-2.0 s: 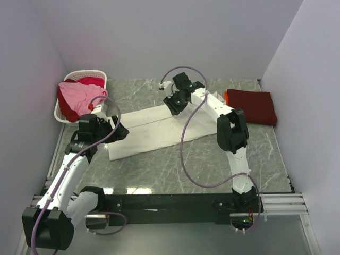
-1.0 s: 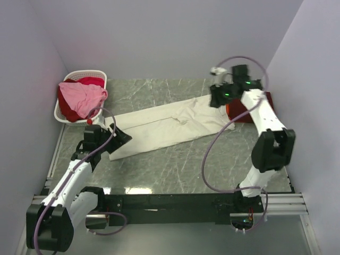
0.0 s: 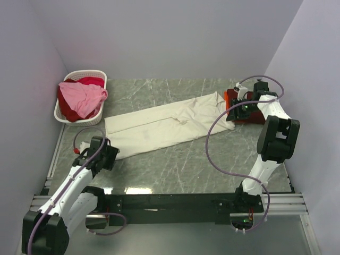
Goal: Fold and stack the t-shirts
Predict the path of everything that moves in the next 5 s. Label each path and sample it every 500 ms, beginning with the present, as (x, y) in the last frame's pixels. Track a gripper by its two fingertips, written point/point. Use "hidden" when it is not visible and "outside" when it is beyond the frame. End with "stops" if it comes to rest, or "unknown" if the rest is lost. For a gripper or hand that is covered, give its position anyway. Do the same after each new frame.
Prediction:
white t-shirt: (168, 126) (167, 126) (165, 127) (163, 127) (163, 128) (163, 129) (165, 132) (167, 136) stops
robot's left gripper: (115, 161)/(118, 151) (119, 160)/(120, 154) (115, 157)/(115, 157) (113, 160)/(113, 160) (112, 160)/(112, 160) (108, 161)/(108, 161) (107, 162)/(107, 162) (108, 165)/(109, 162) (116, 144)/(122, 132) (167, 100)/(177, 103) (179, 113)/(187, 119)
robot's right gripper: (227, 120)/(232, 119) (227, 120)/(232, 119) (227, 122)/(232, 121) (224, 131)/(228, 130) (226, 131)/(226, 131) (231, 125)/(231, 125) (232, 132)/(232, 132) (237, 140)/(237, 140) (230, 130)/(234, 129) (223, 126)/(227, 123) (225, 127)/(229, 124)

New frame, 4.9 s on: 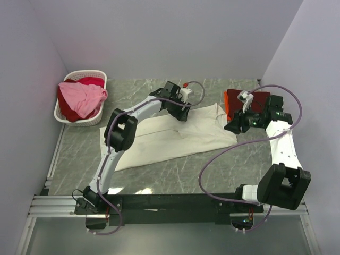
white t-shirt: (168, 138) (168, 138) (167, 136) (141, 128) (140, 127) (140, 127) (143, 130) (167, 138) (175, 140) (175, 140) (171, 137)
robot's left gripper: (179, 114)/(186, 120) (179, 110)/(187, 117) (184, 113)/(184, 113) (143, 97)/(148, 96) (116, 80)/(133, 78) (81, 120)/(100, 114) (80, 119)/(100, 114) (110, 115)/(127, 114) (140, 109)/(149, 105) (147, 101)/(150, 100) (147, 99)/(147, 99)
robot's right gripper: (224, 127)/(228, 124) (226, 129)/(230, 126) (226, 130)/(230, 127) (217, 135)/(220, 131) (171, 167)/(165, 154) (139, 167)/(134, 159) (140, 163)/(140, 163) (199, 164)/(198, 163) (212, 155)/(213, 147) (208, 145)/(211, 138) (209, 144)/(213, 138)

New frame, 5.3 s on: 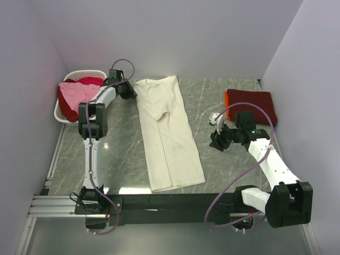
white t-shirt: (168, 134) (168, 134) (168, 134) (168, 134) (168, 134) (168, 134) (168, 134) (168, 134) (168, 134) (168, 134) (166, 127)
robot's left gripper: (135, 96)/(137, 95) (114, 90)/(128, 88) (155, 148)/(160, 167) (161, 180)/(159, 195) (160, 186)/(159, 193) (160, 180)/(159, 189) (161, 179)/(161, 189) (161, 182)/(160, 192) (163, 185)/(163, 189) (162, 187)/(162, 187) (160, 172)/(160, 172)
robot's right gripper: (210, 145)/(213, 138) (202, 170)/(199, 154) (202, 179)/(198, 164) (203, 181)/(198, 167) (197, 184)/(192, 171) (198, 185)/(193, 172) (198, 185)/(193, 172) (198, 185)/(193, 172) (198, 185)/(193, 173) (196, 182)/(195, 179) (191, 165)/(191, 165)

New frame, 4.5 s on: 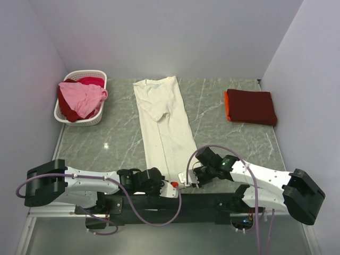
white t-shirt: (168, 134) (166, 127) (164, 119) (163, 115) (162, 114) (162, 113) (162, 113) (162, 113) (164, 117) (168, 129) (172, 140)
robot's left gripper: (162, 186)/(162, 187) (159, 169)/(159, 170) (151, 133)/(151, 133) (148, 122)/(149, 122) (147, 112)/(150, 116) (144, 102)/(152, 114) (152, 147)/(153, 159) (148, 139)/(150, 148) (149, 142)/(150, 145) (151, 147)/(151, 147) (164, 181)/(164, 181)
robot's right gripper: (196, 182)/(195, 179) (191, 161)/(191, 161) (182, 127)/(182, 127) (178, 115)/(178, 115) (178, 113)/(181, 106) (195, 113)/(198, 103) (192, 143)/(190, 130) (188, 143)/(186, 131) (186, 142)/(185, 132) (187, 140)/(187, 140) (204, 170)/(204, 170)

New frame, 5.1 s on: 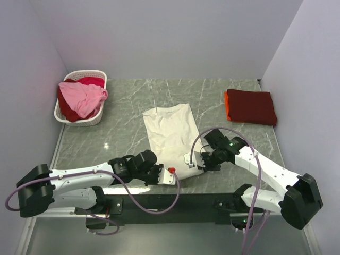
white t-shirt: (173, 141) (174, 132) (172, 126) (170, 121) (169, 116) (169, 116) (169, 116) (171, 116) (189, 109) (214, 101) (228, 100)
robot's left gripper: (164, 179)/(164, 180) (156, 137)/(156, 137) (151, 122)/(151, 122) (148, 114)/(148, 114) (126, 85)/(140, 87) (139, 99)/(149, 99) (148, 123)/(154, 122) (146, 126)/(152, 124) (130, 107)/(140, 106) (122, 127)/(133, 128) (122, 126)/(134, 128)
robot's right gripper: (204, 169)/(204, 169) (195, 129)/(195, 129) (187, 112)/(187, 112) (184, 107)/(184, 107) (181, 93)/(192, 86) (186, 105)/(196, 102) (183, 113)/(193, 113) (182, 117)/(182, 117) (200, 102)/(200, 102) (224, 90)/(224, 90) (235, 87)/(235, 87)

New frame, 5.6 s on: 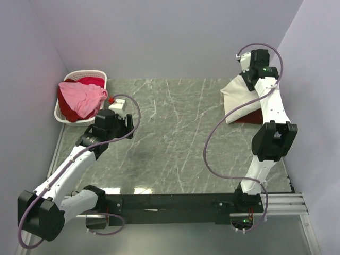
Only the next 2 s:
robot's right gripper: (254, 87)/(254, 87) (255, 86)/(255, 86) (259, 84)/(259, 84) (263, 94)/(265, 93) (259, 95)/(271, 91)

